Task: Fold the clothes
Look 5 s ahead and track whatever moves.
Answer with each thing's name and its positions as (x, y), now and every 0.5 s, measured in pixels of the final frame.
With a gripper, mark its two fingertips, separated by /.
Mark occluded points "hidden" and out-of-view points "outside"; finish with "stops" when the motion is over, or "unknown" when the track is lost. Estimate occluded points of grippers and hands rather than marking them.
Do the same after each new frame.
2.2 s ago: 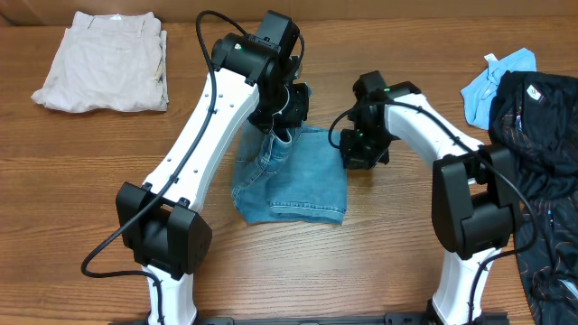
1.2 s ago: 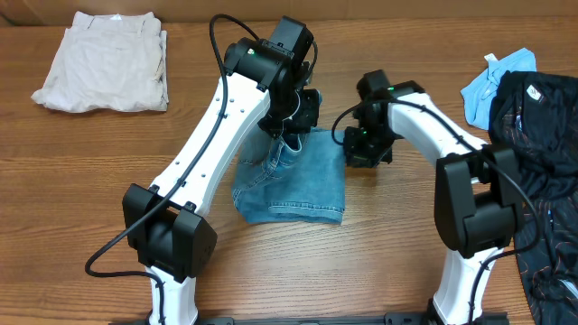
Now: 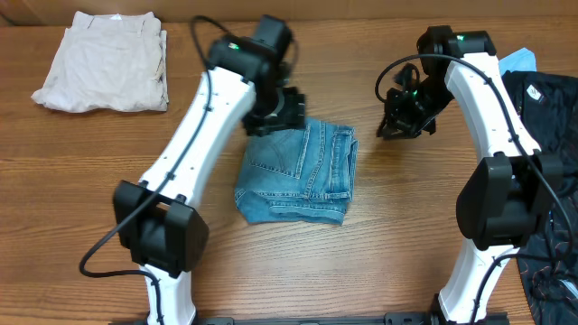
robot's left gripper: (272, 132)/(304, 127) (226, 134)/(261, 128) (222, 134)/(264, 128) (221, 133)/(265, 127) (207, 129)/(252, 121) (193, 129)/(238, 119) stops
robot's right gripper: (377, 137)/(382, 139) (335, 157)/(335, 157) (325, 188)/(325, 188) (325, 171)/(325, 171) (287, 194)/(287, 194) (290, 209)/(290, 209) (278, 144)/(284, 145) (270, 132)/(276, 133) (274, 142)/(275, 142) (281, 121)/(281, 121) (282, 144)/(282, 144)

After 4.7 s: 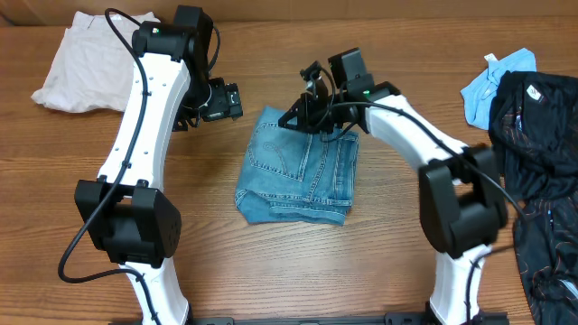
robot's left gripper: (189, 129)/(234, 119) (189, 129)/(234, 119) (189, 129)/(234, 119) (189, 129)/(234, 119) (188, 129)/(234, 119) (188, 128)/(234, 118) (188, 129)/(234, 119) (207, 126)/(250, 118) (240, 154)/(275, 145) (242, 164)/(275, 157) (253, 163)/(283, 156)
robot's right gripper: (280, 124)/(280, 124) (285, 144)/(285, 144) (279, 153)/(279, 153) (280, 201)/(280, 201) (289, 187)/(290, 187) (339, 171)/(342, 173) (333, 196)/(333, 197) (351, 145)/(384, 160) (358, 140)/(394, 154) stops

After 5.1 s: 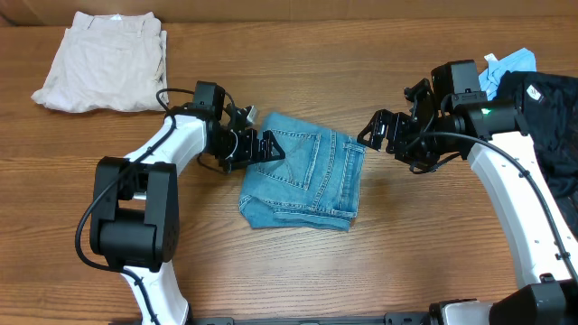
blue denim shorts: (302, 174) (302, 174) (293, 155) (257, 104) (212, 80) (175, 60) (160, 52) (150, 36) (146, 43) (144, 56) (139, 59)
robot's left gripper: (255, 163)/(284, 156) (268, 163)/(269, 163) (259, 138)/(260, 138) (225, 91)/(226, 91) (174, 70)/(175, 70) (155, 44)/(156, 45) (142, 35)/(143, 35) (132, 21)/(134, 22) (115, 24)/(117, 24) (101, 38)/(112, 38) (80, 50)/(102, 47)
robot's right gripper: (358, 141)/(395, 155) (358, 141)/(395, 155) (359, 143)/(395, 157) (362, 150)/(400, 165) (364, 155)/(403, 169) (364, 156)/(403, 170) (364, 156)/(403, 170) (364, 157)/(403, 171) (365, 158)/(404, 172) (365, 162)/(404, 176) (365, 162)/(405, 177)

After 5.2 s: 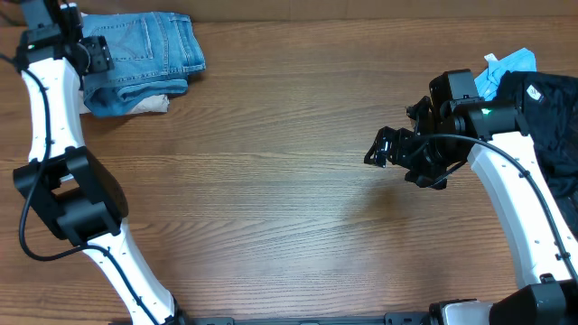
blue denim shorts: (136, 60) (136, 60) (134, 59) (129, 53) (120, 46) (115, 49) (112, 53) (110, 56) stops
robot's left gripper: (72, 66)/(105, 58) (61, 78)/(91, 59) (108, 76)/(112, 73) (93, 47)/(94, 46) (80, 49)/(81, 49) (71, 59)/(79, 57) (52, 57)/(78, 49) (30, 4)/(30, 4) (74, 71)/(74, 71) (61, 57)/(61, 57) (108, 15)/(109, 15)

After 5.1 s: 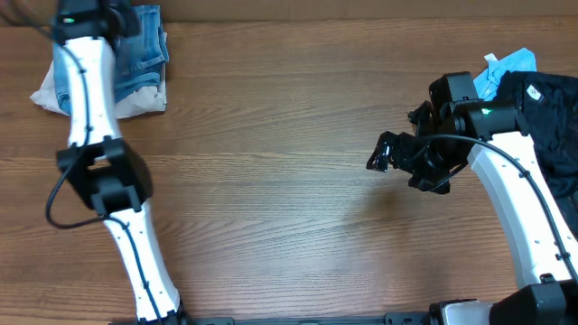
robot's left gripper: (128, 24)/(128, 24) (149, 58)/(149, 58) (99, 14)/(101, 14) (77, 53)/(82, 52) (70, 60)/(73, 59) (105, 23)/(105, 23) (145, 69)/(145, 69) (110, 71)/(149, 59) (78, 75)/(131, 58) (96, 82)/(162, 79) (136, 168)/(205, 178)
robot's right gripper: (368, 168)/(408, 183) (371, 170)/(412, 183) (371, 168)/(412, 181) (371, 168)/(412, 181) (371, 168)/(413, 181) (371, 168)/(413, 181) (371, 169)/(413, 182) (369, 167)/(410, 181) (375, 141)/(418, 154) (420, 173)/(471, 182) (445, 223)/(498, 232)

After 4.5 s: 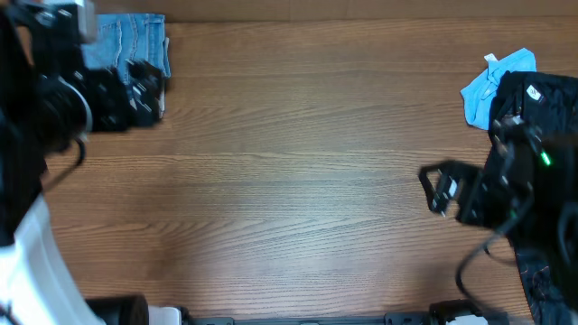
robot's left gripper: (96, 82)/(162, 79) (136, 168)/(205, 178) (160, 204)/(217, 209) (169, 206)/(224, 210) stops
robot's right gripper: (420, 173)/(471, 182) (445, 223)/(498, 232) (431, 192)/(477, 204) (432, 190)/(478, 202) (432, 190)/(478, 202) (432, 193)/(478, 205) (437, 196)/(479, 209) (418, 180)/(461, 181) (411, 183)/(458, 176) (410, 183)/(457, 175) (406, 187)/(454, 179)

